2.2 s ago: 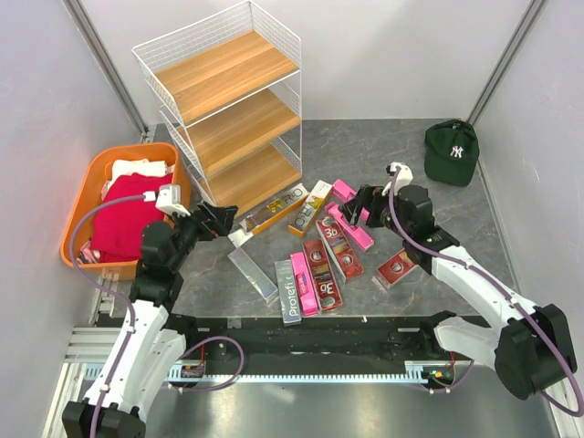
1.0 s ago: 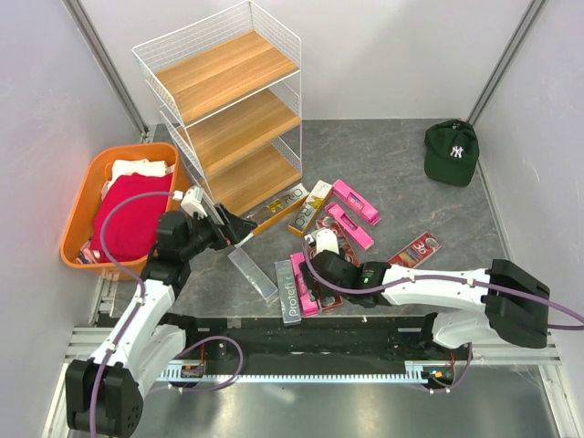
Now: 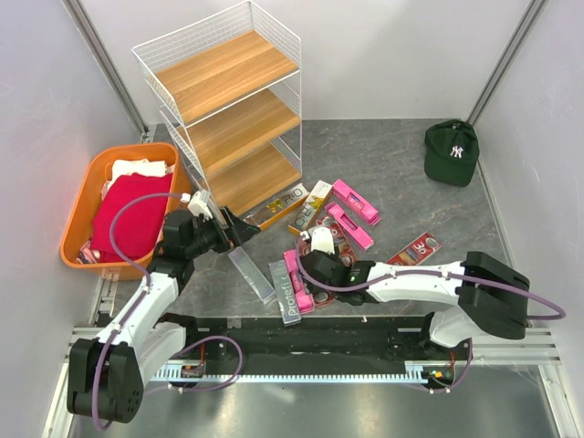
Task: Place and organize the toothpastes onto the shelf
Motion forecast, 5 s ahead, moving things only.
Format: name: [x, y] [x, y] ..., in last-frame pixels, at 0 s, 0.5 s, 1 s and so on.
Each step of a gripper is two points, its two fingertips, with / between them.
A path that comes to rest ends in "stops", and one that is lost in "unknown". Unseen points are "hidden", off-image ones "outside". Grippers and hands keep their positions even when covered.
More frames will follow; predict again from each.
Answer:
red 3D toothpaste box: [316, 271] [310, 266] [320, 255] [322, 244] [321, 241] [295, 233] [268, 226] [246, 221] [246, 221] [248, 219] [262, 211]
robot's left gripper: [241, 235]/[258, 229] [249, 238]/[266, 233] [271, 235]/[289, 234] [295, 234]/[312, 234] [312, 229]/[318, 228] [299, 218]/[302, 218] [236, 210]/[238, 208] [230, 212]/[230, 209] [230, 211]/[231, 208] [229, 213]/[230, 206] [219, 213]/[231, 202]
robot's right gripper: [306, 279]/[326, 271] [303, 274]/[318, 269] [318, 267]/[332, 262] [318, 252]/[331, 247] [317, 252]/[329, 247] [299, 244]/[329, 233] [298, 231]/[318, 229] [282, 238]/[292, 238] [271, 241]/[278, 243] [271, 238]/[275, 240] [288, 225]/[293, 228]

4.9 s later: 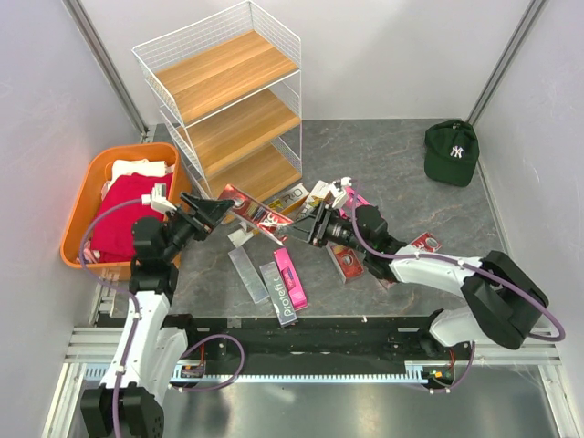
red 3D toothpaste box: [256, 214] [277, 203] [266, 185] [275, 154] [277, 129] [269, 120] [270, 111] [273, 103] [271, 106] [270, 106] [265, 103]
robot's left gripper: [223, 213]/[232, 201] [218, 222]/[233, 212] [217, 227]/[234, 219] stops
robot's right gripper: [281, 230]/[285, 232] [304, 214]/[310, 215] [289, 186]/[296, 189] [306, 149]/[310, 153] [310, 131]/[312, 138] [294, 125]/[297, 133] [293, 120]/[294, 129] [291, 109]/[294, 124] [295, 113]/[303, 132] [294, 121]/[297, 128] [287, 112]/[294, 130]

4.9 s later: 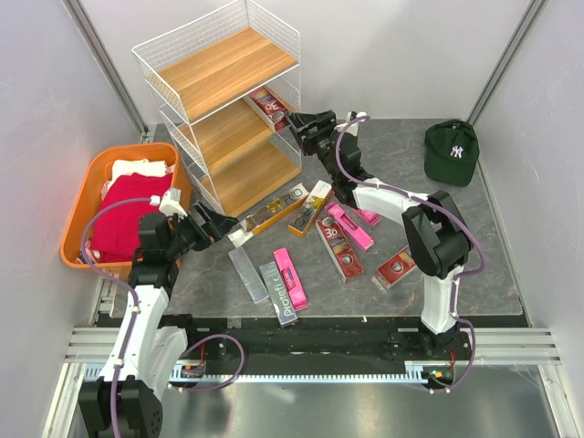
red 3D toothpaste box: [339, 248] [339, 248] [339, 248] [339, 248] [339, 247] [335, 238] [324, 231] [314, 228] [289, 225] [256, 221] [239, 220]
robot's left gripper: [219, 230]/[236, 220] [226, 231]/[243, 221] [261, 220]/[285, 215] [273, 223]/[298, 219] [273, 223]/[298, 220] [277, 226]/[299, 221] [297, 218]/[313, 213] [306, 218]/[313, 215] [288, 219]/[292, 216] [239, 208]/[241, 206] [229, 210]/[229, 206]
robot's right gripper: [288, 113]/[292, 127] [302, 123]/[314, 139] [338, 182]/[364, 189] [329, 249]/[358, 246] [335, 260]/[353, 257] [334, 253]/[348, 251] [324, 249]/[337, 246] [312, 247]/[325, 243] [294, 242]/[323, 235] [287, 229]/[306, 229] [272, 236]/[283, 237]

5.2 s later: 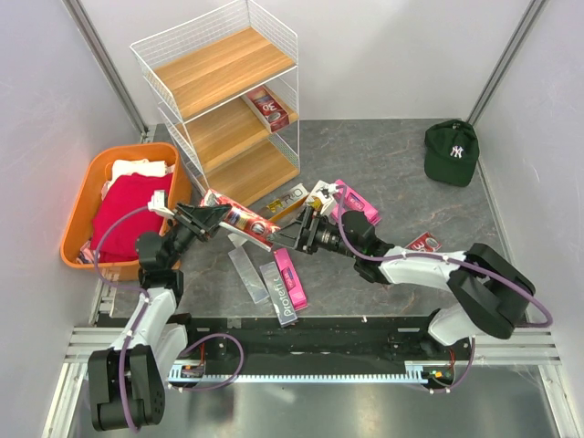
red 3D toothpaste box: [240, 220] [239, 217] [247, 209] [261, 192] [256, 174] [237, 138] [244, 118] [248, 115] [252, 112] stops
robot's left gripper: [230, 208]/[229, 205] [229, 206]/[228, 202] [229, 210]/[231, 198] [210, 213]/[225, 198] [209, 218]/[225, 204] [209, 218]/[225, 204] [210, 220]/[226, 207] [211, 222]/[227, 208] [212, 224]/[228, 211] [215, 226]/[230, 213] [224, 224]/[240, 214]
robot's right gripper: [268, 238]/[279, 241] [267, 234]/[270, 236] [276, 225]/[279, 227] [299, 213]/[303, 215] [280, 186]/[285, 188] [257, 154]/[262, 159] [261, 126]/[266, 133] [268, 117]/[274, 127] [266, 114]/[276, 129] [272, 130]/[284, 144] [300, 132]/[316, 144]

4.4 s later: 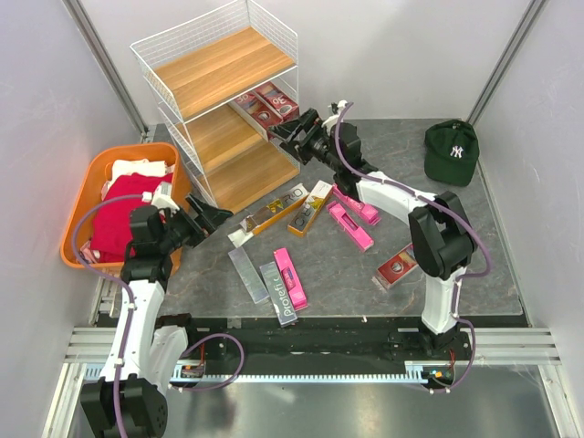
red 3D toothpaste box: [407, 261] [407, 261] [407, 261] [407, 261] [407, 261] [401, 251] [390, 229] [357, 213] [298, 204] [288, 199] [293, 191]
robot's left gripper: [215, 226]/[230, 213] [218, 225]/[234, 213] [275, 222]/[297, 220] [367, 235]/[390, 247] [394, 256]/[415, 274] [396, 263]/[410, 278] [384, 252]/[398, 265] [337, 210]/[354, 217] [288, 213]/[303, 211] [286, 210]/[296, 203] [292, 205]/[301, 198]
robot's right gripper: [270, 129]/[282, 144] [290, 129]/[305, 142] [355, 138]/[374, 152] [380, 149]/[400, 165] [403, 150]/[421, 170] [404, 151]/[420, 171] [401, 151]/[418, 171] [390, 142]/[407, 160] [314, 171]/[334, 180] [289, 214]/[314, 214] [282, 224]/[309, 223]

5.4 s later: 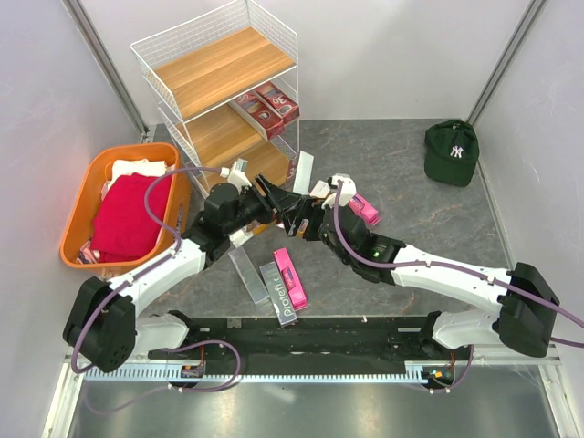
red 3D toothpaste box: [294, 190] [288, 189] [289, 187] [286, 187] [271, 189] [259, 173] [244, 152] [236, 131] stops
robot's left gripper: [293, 203]/[301, 196] [289, 205]/[298, 197] [280, 204]/[291, 194] [256, 208]/[270, 201] [212, 201]/[234, 194] [193, 207]/[218, 198] [197, 210]/[223, 200] [198, 210]/[223, 201] [200, 212]/[226, 203] stops
robot's right gripper: [282, 213]/[307, 213] [281, 214]/[296, 214] [298, 205]/[310, 204] [298, 214]/[308, 210] [293, 208]/[300, 204] [283, 188]/[288, 187] [265, 166]/[270, 169] [254, 144]/[259, 149] [256, 136]/[266, 147] [260, 140]/[270, 152] [262, 145]/[267, 152]

